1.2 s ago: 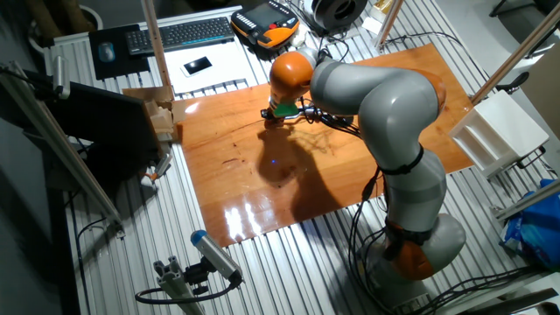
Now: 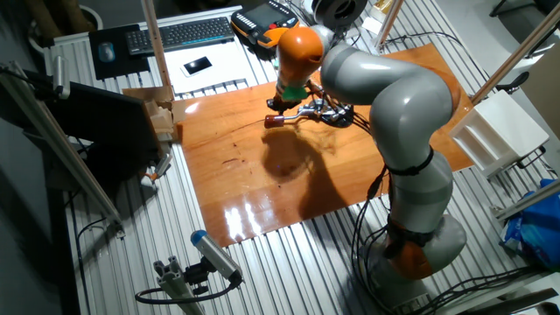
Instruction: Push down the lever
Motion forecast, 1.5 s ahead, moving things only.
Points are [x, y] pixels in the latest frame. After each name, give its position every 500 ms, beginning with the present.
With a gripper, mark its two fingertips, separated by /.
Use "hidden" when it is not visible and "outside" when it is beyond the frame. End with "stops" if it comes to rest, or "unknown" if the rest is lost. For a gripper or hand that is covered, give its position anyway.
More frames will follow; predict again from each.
gripper: [280, 113]/[280, 113] [290, 109]/[290, 109] [297, 108]/[297, 108] [303, 110]/[303, 110]

